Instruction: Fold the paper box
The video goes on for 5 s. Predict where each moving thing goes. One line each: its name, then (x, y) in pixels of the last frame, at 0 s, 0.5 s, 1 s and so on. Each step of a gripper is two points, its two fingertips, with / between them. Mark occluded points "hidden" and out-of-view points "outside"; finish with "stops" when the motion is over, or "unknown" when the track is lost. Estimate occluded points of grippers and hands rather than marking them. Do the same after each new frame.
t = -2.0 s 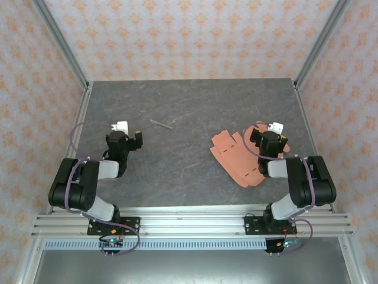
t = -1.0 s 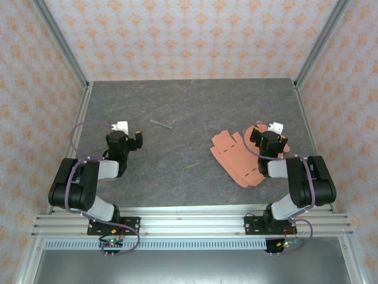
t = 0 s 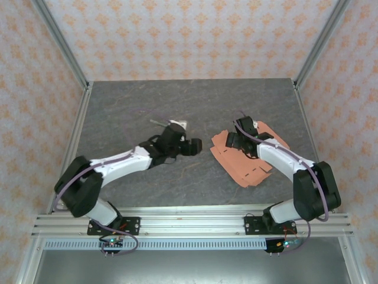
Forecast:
salmon-pink paper box blank: (248, 154) (248, 154) (242, 147) (225, 129) (211, 121) (200, 121) (198, 121) (199, 122) (203, 120) (200, 104) (196, 99)
robot's left gripper: (184, 142)/(199, 143) (205, 152)/(214, 153) (216, 150)/(216, 150) (203, 125)/(203, 125) (190, 104)/(190, 104) (180, 106)/(180, 106) (181, 105)/(181, 105) (182, 105)/(182, 106) (161, 94)/(171, 106) (147, 103)/(161, 106) (154, 91)/(166, 92)
robot's right gripper: (232, 141)/(251, 145) (238, 140)/(257, 145) (238, 140)/(257, 144) (231, 121)/(250, 122) (219, 105)/(234, 94) (213, 118)/(223, 100) (206, 112)/(212, 95) (205, 111)/(205, 110) (219, 113)/(219, 112) (221, 96)/(221, 96) (222, 94)/(222, 94)

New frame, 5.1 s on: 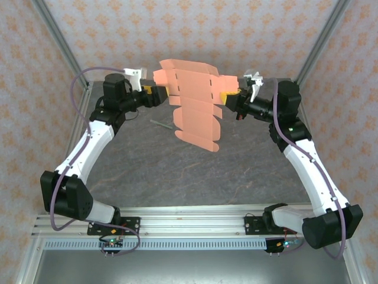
salmon-pink paper box blank: (196, 99) (195, 98) (196, 100) (192, 110) (195, 120) (196, 125) (197, 127) (195, 128) (192, 127) (191, 129) (190, 130)
robot's left gripper: (155, 88)/(167, 89) (163, 84)/(169, 85) (164, 88)/(165, 88) (159, 99)/(160, 99) (168, 107)/(168, 107) (171, 110)/(171, 110) (171, 110)/(171, 110) (174, 110)/(174, 110) (173, 105)/(174, 105) (169, 102)/(173, 104) (136, 104)/(148, 104)
robot's right gripper: (222, 94)/(222, 94) (222, 93)/(222, 93) (226, 92)/(227, 91) (230, 98)/(243, 89) (215, 104)/(222, 87) (210, 107)/(211, 100) (210, 104)/(210, 103) (209, 101)/(209, 101) (207, 96)/(207, 96) (213, 98)/(213, 98) (210, 116)/(210, 116)

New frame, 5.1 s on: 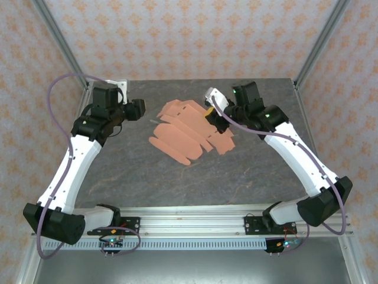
salmon-pink paper box blank: (190, 131) (185, 141) (200, 148) (202, 145) (203, 144) (204, 144) (203, 144) (203, 145) (203, 145) (206, 145) (209, 144)
robot's left gripper: (128, 104)/(141, 103) (128, 114)/(141, 113) (171, 141)/(180, 140) (197, 142)/(203, 141) (207, 145)/(210, 144) (208, 145)/(209, 145) (208, 144)/(208, 144) (208, 143)/(208, 143) (208, 143)/(208, 143) (203, 145)/(207, 144) (193, 148)/(199, 147)
robot's right gripper: (206, 115)/(206, 115) (203, 124)/(203, 124) (219, 129)/(219, 129) (221, 125)/(221, 125) (222, 125)/(222, 125) (220, 125)/(220, 125) (214, 129)/(214, 129) (210, 131)/(210, 131) (211, 131)/(211, 131) (216, 127)/(216, 127) (221, 121)/(221, 121)

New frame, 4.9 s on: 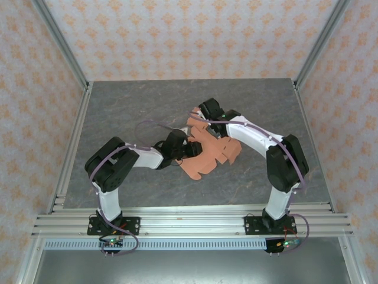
salmon-pink paper box blank: (209, 146) (211, 141) (211, 140) (209, 140) (209, 144) (210, 143) (206, 139) (203, 136) stops
robot's left gripper: (195, 148)/(201, 147) (189, 150)/(195, 149) (182, 142)/(188, 141) (184, 135)/(191, 138) (181, 129)/(189, 132) (184, 129)/(193, 132) (177, 129)/(186, 133) (181, 124)/(190, 129) (183, 122)/(192, 127) (190, 127)/(194, 129) (194, 128)/(198, 131)
robot's right gripper: (220, 124)/(220, 124) (221, 120)/(221, 120) (220, 117)/(220, 117) (218, 117)/(218, 117) (218, 123)/(218, 123) (218, 123)/(218, 123) (217, 118)/(217, 118) stops

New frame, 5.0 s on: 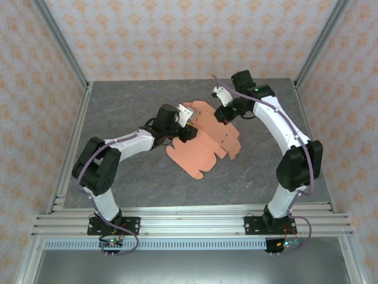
salmon-pink paper box blank: (203, 138) (203, 138) (203, 138) (204, 138) (204, 139) (205, 140) (209, 140) (213, 140) (213, 143) (214, 140) (215, 139)
robot's left gripper: (194, 128)/(198, 130) (194, 128)/(199, 131) (185, 114)/(191, 119) (190, 108)/(196, 114) (197, 107)/(199, 109) (203, 111)/(206, 114) (181, 122)/(188, 126) (155, 132)/(165, 133) (155, 124)/(166, 125) (168, 119)/(175, 121) (178, 122)/(183, 125)

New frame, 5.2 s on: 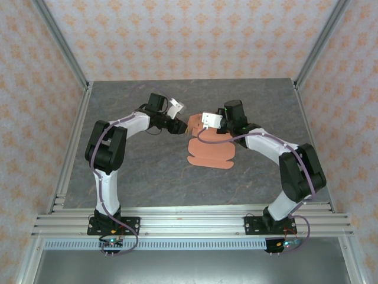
robot's left gripper: (183, 125)/(188, 128) (189, 126)/(193, 130) (190, 127)/(193, 132) (191, 127)/(194, 131) (193, 127)/(194, 131) (193, 128)/(194, 133) (189, 129)/(191, 134) (186, 124)/(188, 128) (192, 123)/(194, 127) (193, 125)/(196, 129) (197, 124)/(199, 128)

